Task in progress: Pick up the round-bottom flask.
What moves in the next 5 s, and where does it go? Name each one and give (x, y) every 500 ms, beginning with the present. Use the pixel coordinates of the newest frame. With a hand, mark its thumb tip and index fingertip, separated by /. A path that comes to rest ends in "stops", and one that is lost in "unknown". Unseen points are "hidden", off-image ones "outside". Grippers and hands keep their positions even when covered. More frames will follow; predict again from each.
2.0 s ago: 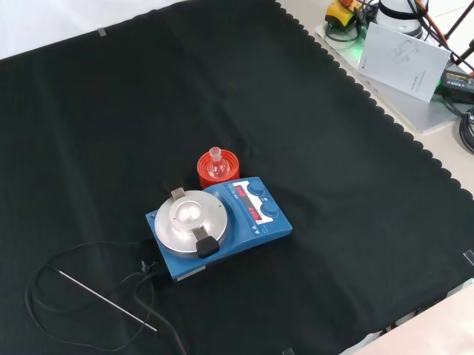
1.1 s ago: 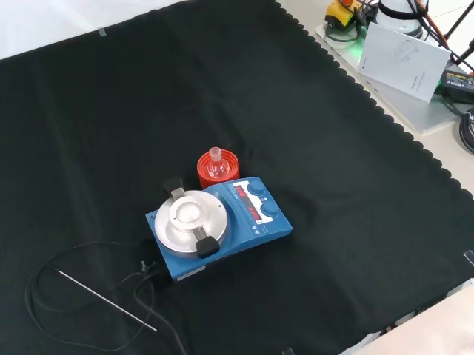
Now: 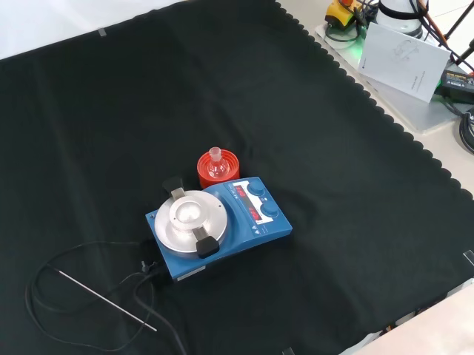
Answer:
white and black robot hand: outside outside outside outside outside outside (259, 24)/(218, 15) (257, 44)/(216, 37) (252, 62)/(211, 54) (246, 74)/(206, 65) (240, 85)/(200, 77)

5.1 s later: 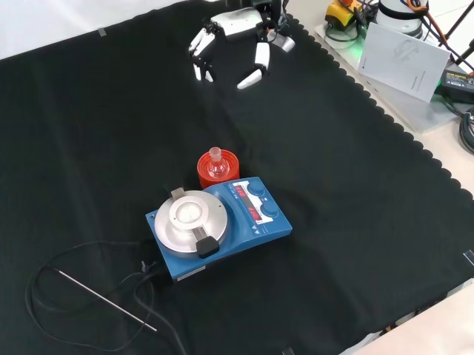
white and black robot hand: (238, 87)/(199, 79) (238, 101)/(200, 95) (231, 107)/(194, 101) (226, 117)/(190, 112) (234, 138)/(197, 135) (236, 147)/(200, 145) (235, 152)/(199, 151) (230, 153)/(193, 152) (230, 155)/(193, 156) (232, 157)/(200, 158) (234, 160)/(207, 160)

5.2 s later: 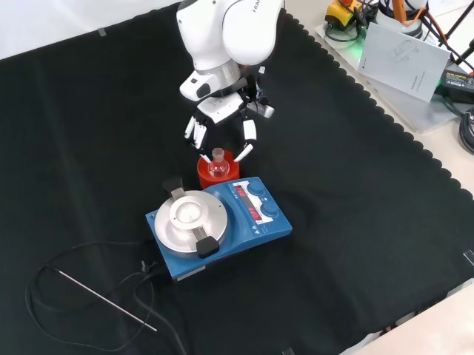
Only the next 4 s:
round-bottom glass flask: (218, 164) (220, 165) (221, 166) (221, 165) (217, 158) (213, 149) (216, 147) (221, 132) (230, 125)
white and black robot hand: (235, 160)/(210, 161) (236, 164)/(212, 164) (233, 166)/(215, 168) (233, 166)/(214, 165) (228, 157)/(210, 155) (223, 148)/(206, 146) (227, 146)/(210, 143) (233, 130)/(216, 127) (241, 122)/(224, 120)

